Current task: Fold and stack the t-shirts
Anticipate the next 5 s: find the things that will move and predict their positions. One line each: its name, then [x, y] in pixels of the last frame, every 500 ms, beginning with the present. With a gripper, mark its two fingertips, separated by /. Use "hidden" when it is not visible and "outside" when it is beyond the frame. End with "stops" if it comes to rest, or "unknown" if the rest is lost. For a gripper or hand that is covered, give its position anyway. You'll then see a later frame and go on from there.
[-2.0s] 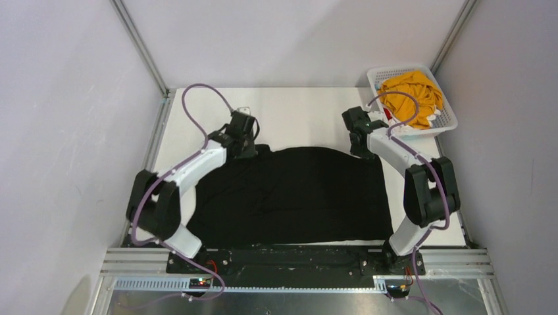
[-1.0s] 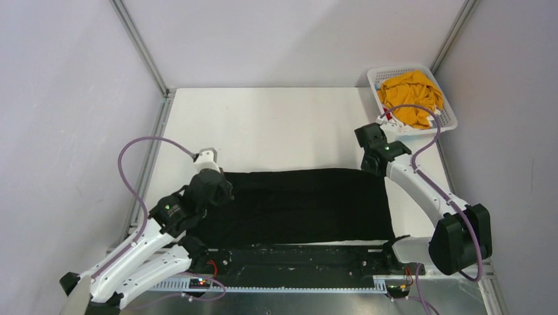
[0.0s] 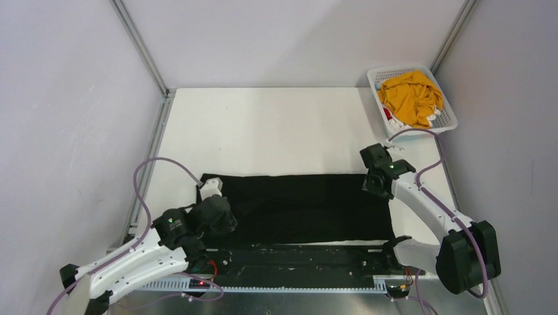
black t-shirt: [291, 210] [291, 210] [291, 210] [291, 206] [293, 183] [291, 175] [284, 181] [281, 184] [286, 166] [283, 162] [282, 162]
robot's left gripper: [229, 222]/[236, 221] [227, 210]/[253, 207] [240, 206]/[264, 201] [246, 208]/[269, 203] [243, 168]/[265, 162] [244, 150]/[265, 145] [229, 133]/[250, 124] [237, 153]/[256, 143] [271, 115]/[284, 102] [275, 109]/[286, 94] [267, 102]/[282, 89]
robot's right gripper: [372, 189]/[386, 193] [367, 180]/[392, 192] [346, 185]/[370, 191] [339, 184]/[363, 190] [327, 173]/[348, 181] [322, 175]/[343, 183] [306, 200]/[329, 203] [295, 221]/[318, 217] [277, 223]/[297, 214] [273, 241]/[291, 226] [280, 225]/[300, 210]

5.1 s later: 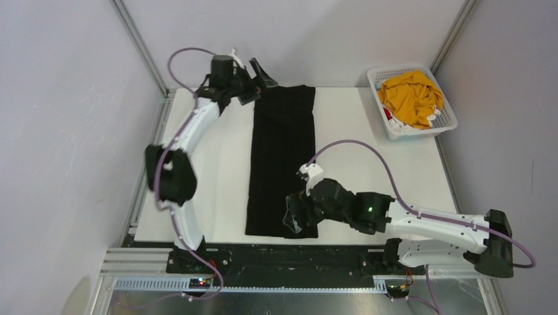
black t-shirt: [282, 162] [282, 162] [282, 162] [282, 162] [283, 163] [283, 169] [284, 164] [283, 145] [282, 140] stops
robot's left gripper: [261, 96]/[277, 85] [244, 189]/[266, 185] [244, 229]/[262, 225] [249, 234]/[261, 232] [251, 230]/[251, 230] [254, 244]/[254, 244] [258, 216]/[258, 216] [250, 165]/[250, 165] [255, 143]/[255, 143] [258, 138]/[259, 138] [234, 135]/[255, 128]
robot's right gripper: [284, 219]/[306, 207] [309, 224]/[331, 223] [309, 233]/[321, 233] [311, 235]/[316, 236] [312, 239]/[314, 239] [313, 249]/[313, 249] [314, 226]/[314, 226] [310, 170]/[310, 170] [310, 150]/[310, 150] [309, 143]/[310, 143] [306, 135]/[326, 139]

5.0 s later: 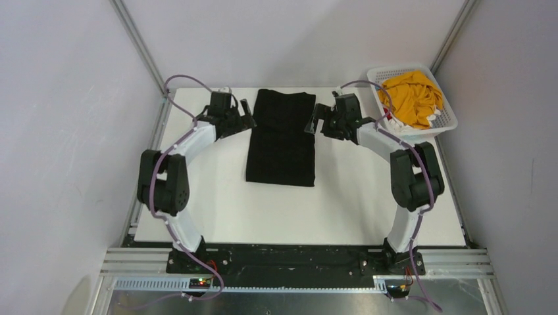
black t-shirt: [282, 138] [282, 138] [282, 138] [282, 138] [282, 150] [282, 173] [284, 185] [283, 183] [282, 175] [287, 171] [289, 170]
robot's left gripper: [235, 132]/[256, 124] [238, 181]/[256, 173] [248, 176]/[253, 173] [250, 176]/[250, 176] [249, 187]/[249, 187] [247, 198]/[247, 198] [241, 192]/[241, 192] [245, 165]/[245, 165] [250, 143]/[250, 143] [263, 136]/[263, 136] [253, 133]/[273, 125]
robot's right gripper: [306, 130]/[325, 135] [307, 180]/[326, 185] [307, 177]/[318, 181] [307, 181]/[312, 182] [309, 193]/[309, 193] [312, 231]/[312, 231] [317, 220]/[317, 220] [318, 189]/[318, 189] [321, 166]/[321, 166] [326, 159]/[326, 159] [326, 143]/[337, 157]

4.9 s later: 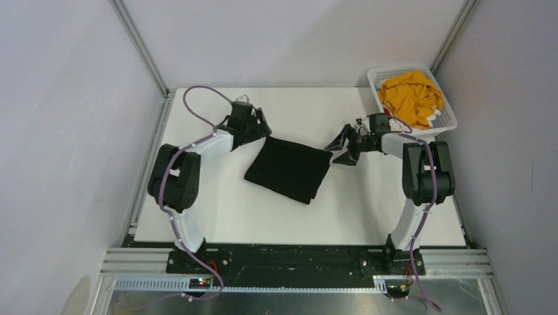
black t-shirt: [289, 170] [289, 170] [288, 167] [289, 168] [289, 169] [291, 169] [289, 171] [287, 172] [287, 172] [288, 171] [275, 162]
robot's left gripper: [254, 137]/[271, 131] [271, 134]/[289, 128] [277, 139]/[294, 131] [260, 142]/[279, 134] [264, 151]/[282, 145] [268, 179]/[285, 172] [266, 180]/[282, 173] [263, 181]/[280, 173] [250, 175]/[269, 168] [253, 172]/[267, 169] [257, 159]/[257, 159]
robot's right gripper: [325, 149]/[333, 160] [314, 143]/[330, 153] [308, 149]/[321, 161] [313, 143]/[329, 152] [283, 161]/[297, 166] [283, 177]/[294, 183] [292, 176]/[302, 181] [296, 180]/[306, 187] [306, 166]/[319, 170] [329, 167]/[346, 174] [337, 166]/[356, 172]

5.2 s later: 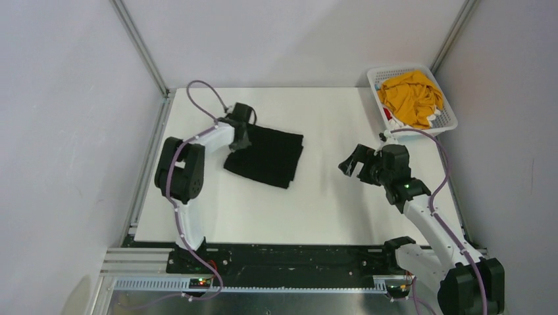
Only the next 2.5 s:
black t-shirt: [265, 156] [231, 131] [212, 121] [203, 119] stops
robot's left gripper: [239, 147]/[239, 147] [204, 117]/[204, 117] [180, 111]/[180, 111] [165, 105]/[186, 98] [205, 136]/[231, 129] [198, 185]/[221, 176]
robot's right gripper: [340, 165]/[360, 172] [345, 164]/[366, 171] [351, 164]/[372, 172] [349, 165]/[370, 173] [365, 160]/[387, 168] [376, 165]/[398, 176]

